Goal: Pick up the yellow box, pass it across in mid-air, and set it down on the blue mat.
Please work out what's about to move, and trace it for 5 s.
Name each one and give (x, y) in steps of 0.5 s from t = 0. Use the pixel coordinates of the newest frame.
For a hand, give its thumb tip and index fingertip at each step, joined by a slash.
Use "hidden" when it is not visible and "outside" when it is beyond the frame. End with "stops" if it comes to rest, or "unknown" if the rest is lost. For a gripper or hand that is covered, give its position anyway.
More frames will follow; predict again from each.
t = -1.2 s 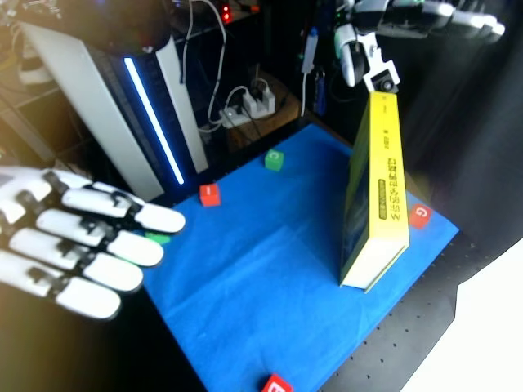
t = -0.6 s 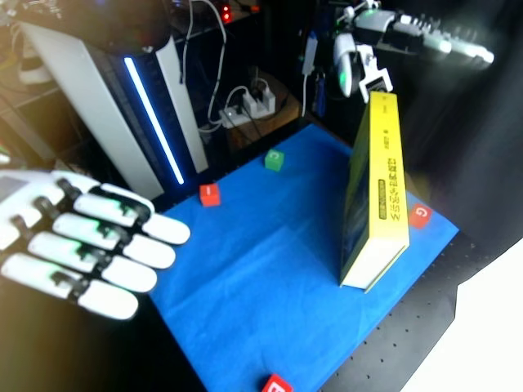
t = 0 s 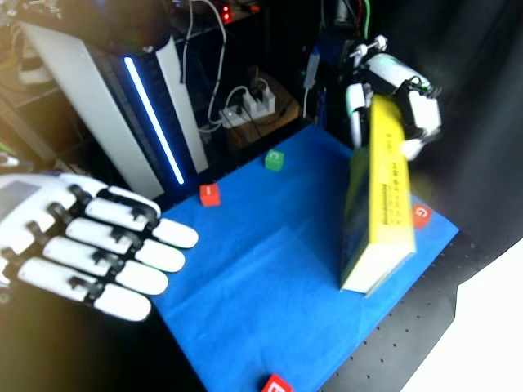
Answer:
yellow box: (377, 199) (338, 193) (293, 192) (284, 190) (282, 209) (257, 233) (234, 243) (224, 245) (213, 248) (211, 252) (209, 255)
left robot hand: (159, 213)/(195, 239) (166, 204)/(210, 214) (208, 151)/(274, 117) (222, 175)/(273, 178) (220, 190)/(266, 206) (183, 198)/(224, 213) (160, 208)/(199, 234) (158, 218)/(201, 263) (155, 228)/(203, 292) (145, 206)/(170, 243) (137, 188)/(144, 203)
right robot hand: (358, 147)/(406, 156) (330, 134)/(370, 145) (306, 116)/(343, 136) (293, 110)/(319, 133) (293, 113)/(326, 131) (324, 109)/(426, 104) (351, 100)/(490, 82) (365, 94)/(498, 72) (378, 87)/(506, 63) (376, 90)/(491, 74) (374, 91)/(479, 83)

